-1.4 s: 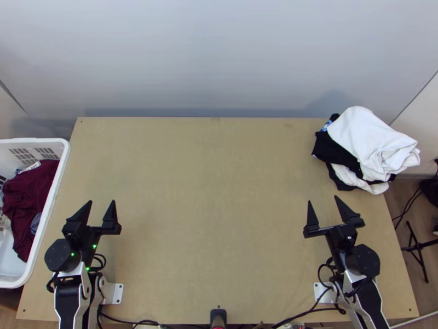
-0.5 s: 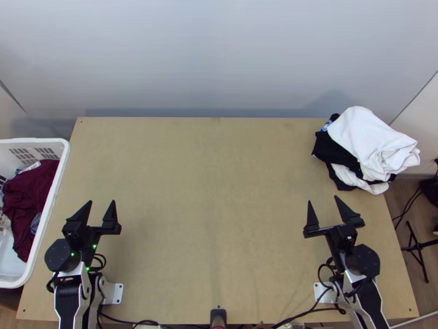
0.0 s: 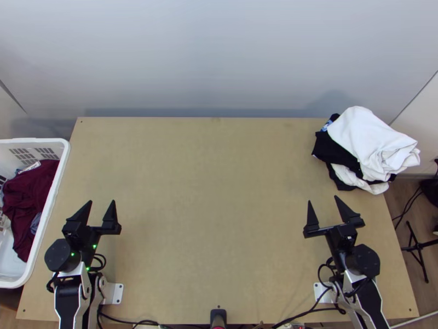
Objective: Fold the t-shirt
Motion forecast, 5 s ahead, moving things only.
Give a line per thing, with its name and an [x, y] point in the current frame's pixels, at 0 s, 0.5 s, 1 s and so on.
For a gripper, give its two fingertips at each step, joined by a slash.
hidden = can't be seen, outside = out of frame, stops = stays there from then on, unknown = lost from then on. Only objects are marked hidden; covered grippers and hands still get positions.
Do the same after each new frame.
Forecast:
robot's left gripper: [96, 203]/[119, 203] [96, 203]/[119, 203] [97, 203]/[119, 203] [91, 203]/[114, 201] [76, 182]/[103, 181] [65, 115]/[95, 115] [80, 100]/[108, 100] [84, 104]/[112, 106] [49, 116]/[78, 116] [8, 147]/[35, 143] [11, 170]/[31, 161]
robot's right gripper: [308, 201]/[336, 196] [308, 201]/[336, 196] [308, 200]/[335, 196] [321, 195]/[350, 195] [335, 163]/[368, 162] [323, 115]/[357, 113] [304, 94]/[333, 94] [295, 99]/[324, 98] [288, 105]/[316, 102] [279, 112]/[306, 107] [278, 116]/[305, 111]

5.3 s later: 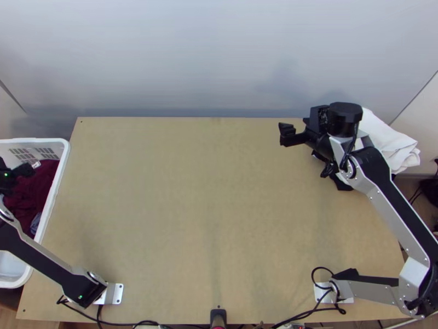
maroon t-shirt: [27, 200] [27, 200] [27, 200] [27, 198] [26, 186] [32, 173] [71, 153] [114, 141] [164, 159] [195, 173] [214, 180]
robot's left gripper: [18, 181]/[36, 171] [29, 194]/[46, 184] [36, 200]/[51, 190] [41, 192]/[43, 191] [28, 172]/[30, 171] [8, 133]/[8, 132] [42, 99]/[42, 99] [120, 96]/[121, 96] [210, 131]/[211, 131] [269, 163]/[269, 164] [273, 184]/[293, 197]
robot's right gripper: [278, 122]/[305, 117] [280, 123]/[307, 117] [283, 125]/[310, 120] [283, 127]/[310, 122] [283, 129]/[310, 124] [288, 134]/[316, 129] [297, 144]/[325, 139] [308, 147]/[337, 145] [321, 160]/[350, 161] [339, 175]/[366, 182] [341, 184]/[366, 193]

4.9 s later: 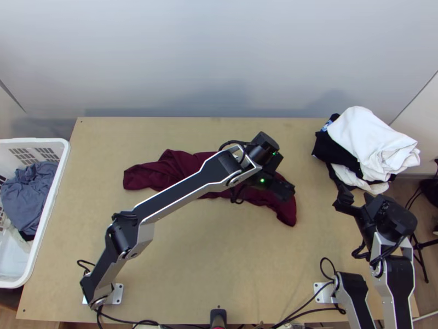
maroon t-shirt: [214, 180] [214, 180] [214, 180] [214, 180] [214, 180] [214, 180] [214, 180] [214, 180] [207, 181] [226, 173] [223, 173]
robot's left gripper: [277, 181]/[296, 193] [232, 175]/[251, 187] [182, 185]/[201, 197] [154, 194]/[175, 205] [142, 197]/[164, 206] [137, 197]/[159, 206] [138, 196]/[160, 205] [137, 201]/[158, 210] [136, 207]/[156, 217] [148, 206]/[164, 224] [177, 204]/[186, 228]
robot's right gripper: [341, 183]/[366, 192] [329, 190]/[353, 197] [299, 206]/[322, 203] [281, 220]/[300, 212] [286, 227]/[305, 216] [285, 224]/[302, 214] [294, 214]/[295, 213] [291, 205]/[291, 205] [272, 167]/[272, 166] [269, 122]/[270, 122] [263, 121]/[264, 121]

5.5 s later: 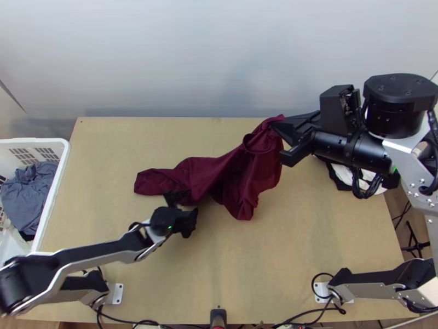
maroon t-shirt: [224, 173] [231, 171] [231, 174] [219, 175] [214, 177] [211, 182] [212, 182] [213, 182] [214, 181] [218, 171] [229, 161]
robot's left gripper: [190, 189]/[198, 209] [197, 183]/[197, 183] [197, 175]/[197, 175] [147, 118]/[150, 119] [127, 149]/[145, 152] [125, 174]/[140, 187] [138, 179]/[147, 200] [144, 176]/[151, 192] [144, 171]/[144, 171] [124, 146]/[124, 146] [60, 85]/[60, 85]
robot's right gripper: [268, 120]/[268, 120] [274, 114]/[274, 114] [288, 108]/[288, 108] [284, 104]/[284, 104] [268, 120]/[268, 120] [270, 133]/[270, 133] [273, 137]/[273, 136] [277, 134]/[277, 134] [281, 132]/[281, 132] [295, 118]/[295, 118] [337, 51]/[337, 51]

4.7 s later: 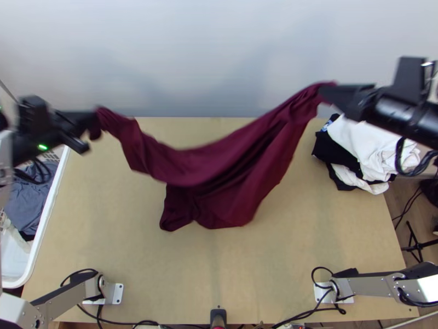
maroon t-shirt: [220, 164] [235, 159] [250, 154] [257, 156] [253, 170] [248, 183] [240, 189] [238, 191] [238, 191] [240, 191] [246, 183]
robot's left gripper: [100, 116]/[100, 116] [60, 96]/[60, 96] [114, 153]/[114, 153] [170, 215]/[170, 215] [190, 237]/[190, 239] [155, 211]/[159, 215] [151, 203]/[165, 217] [193, 199]/[205, 224] [226, 220]/[230, 246] [238, 222]/[240, 246] [240, 229]/[240, 229]
robot's right gripper: [314, 84]/[314, 84] [335, 47]/[335, 47] [334, 48]/[334, 48] [344, 54]/[344, 55] [333, 72]/[333, 72] [315, 92]/[315, 92] [290, 111]/[290, 111] [286, 116]/[286, 116] [290, 115]/[290, 115] [295, 114]/[295, 114] [299, 114]/[299, 114]

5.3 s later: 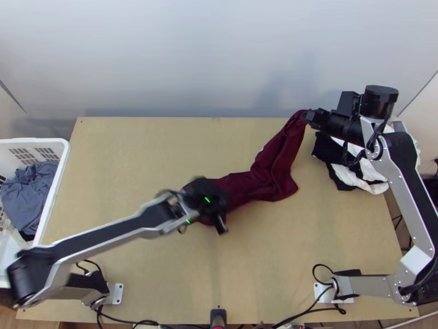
maroon t-shirt: [249, 178] [238, 171] [220, 147] [276, 160] [270, 171] [272, 173] [275, 173] [275, 173] [275, 171] [262, 151] [244, 123]
robot's left gripper: [234, 201]/[234, 201] [197, 160]/[197, 160] [123, 101]/[123, 101] [101, 157]/[120, 152] [137, 167]/[157, 173] [198, 168]/[215, 184] [233, 163]/[246, 179] [242, 165]/[253, 179] [244, 159]/[244, 159] [203, 99]/[203, 99] [63, 46]/[63, 46]
robot's right gripper: [301, 112]/[301, 112] [310, 101]/[310, 101] [359, 60]/[359, 60] [345, 53]/[345, 53] [314, 72]/[314, 72] [322, 90]/[322, 90] [327, 96]/[327, 96] [328, 100]/[328, 100] [329, 102]/[329, 102] [343, 87]/[344, 87] [407, 15]/[407, 15]

